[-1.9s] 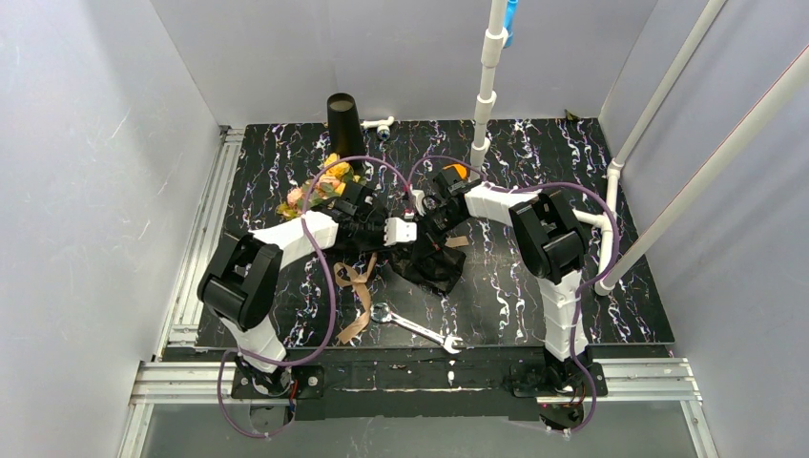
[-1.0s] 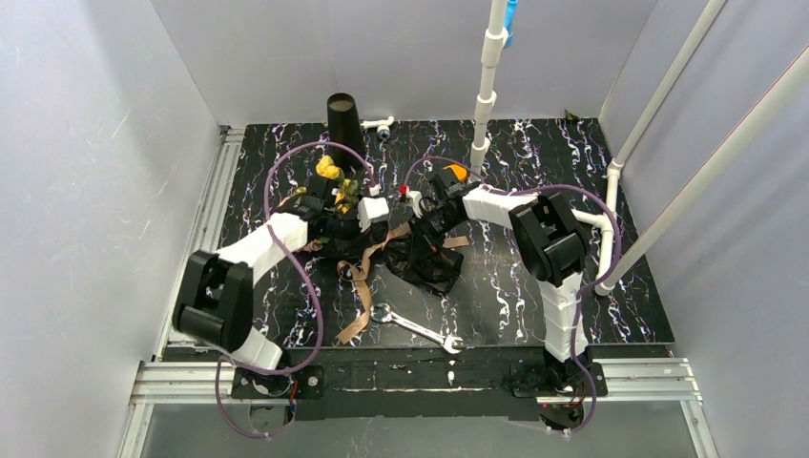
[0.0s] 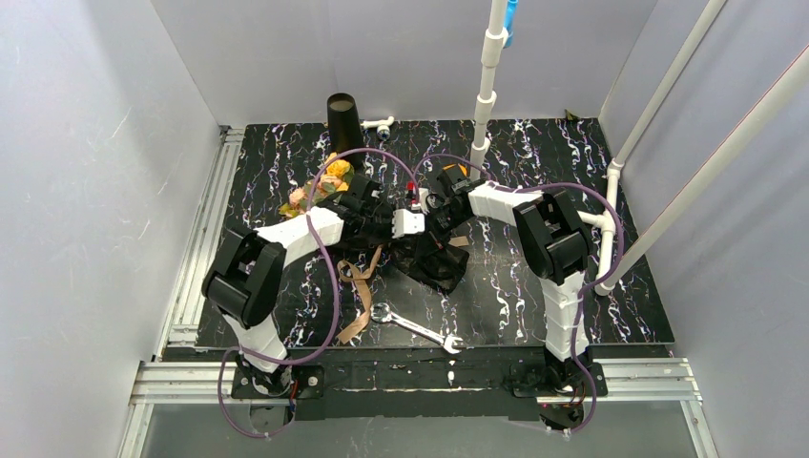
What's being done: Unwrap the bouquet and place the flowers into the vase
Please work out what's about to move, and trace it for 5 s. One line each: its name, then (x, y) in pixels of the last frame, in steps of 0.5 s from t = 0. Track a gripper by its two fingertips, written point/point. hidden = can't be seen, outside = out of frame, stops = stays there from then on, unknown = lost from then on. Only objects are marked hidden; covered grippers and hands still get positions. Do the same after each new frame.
robot's left gripper: (402, 232)/(402, 238) (392, 237)/(392, 240) (387, 241)/(387, 244) (397, 239)/(397, 242) (391, 248)/(392, 251) (396, 240)/(399, 244) (397, 236)/(398, 237) (390, 235)/(390, 235) (376, 214)/(376, 214) (402, 228)/(407, 233) (404, 228)/(406, 232)

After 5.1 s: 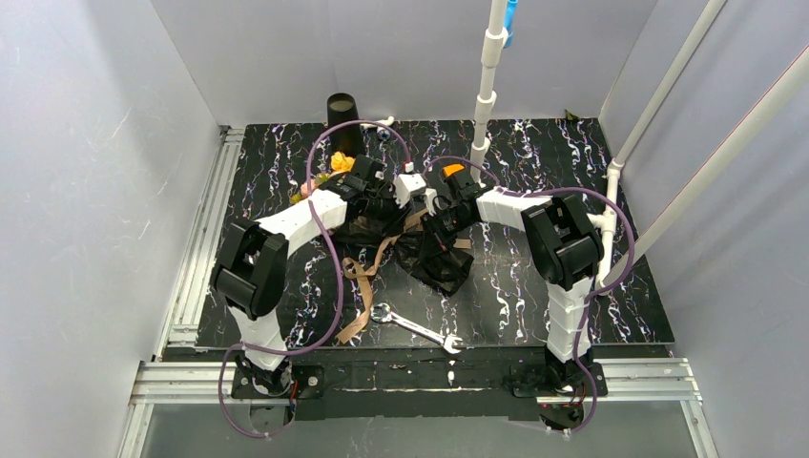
robot's left gripper: (404, 225)/(407, 230) (399, 236)/(400, 240) (394, 239)/(394, 239) (377, 238)/(377, 238) (378, 219)/(378, 219) (372, 223)/(372, 223) (367, 239)/(370, 257) (401, 250)/(400, 256) (391, 256)/(390, 262) (382, 237)/(382, 253) (391, 243)/(391, 243)

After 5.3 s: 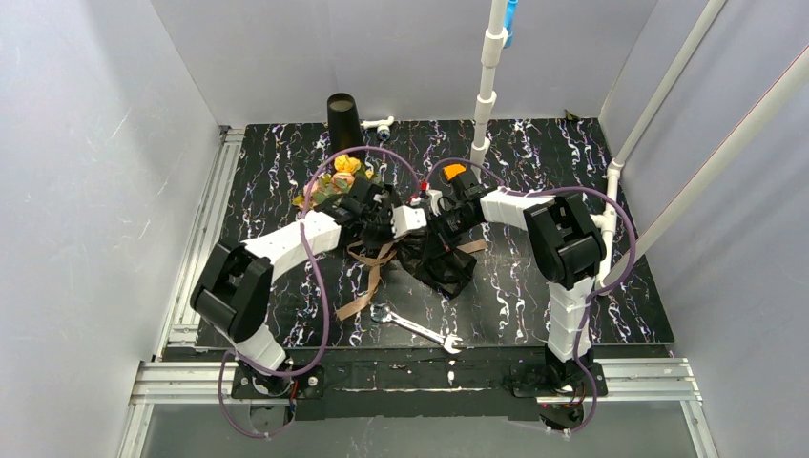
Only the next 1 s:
tan ribbon: (379, 264) (401, 229) (402, 210)
robot's left gripper: (395, 239)/(395, 239) (416, 177)/(416, 177) (395, 139)/(395, 139)

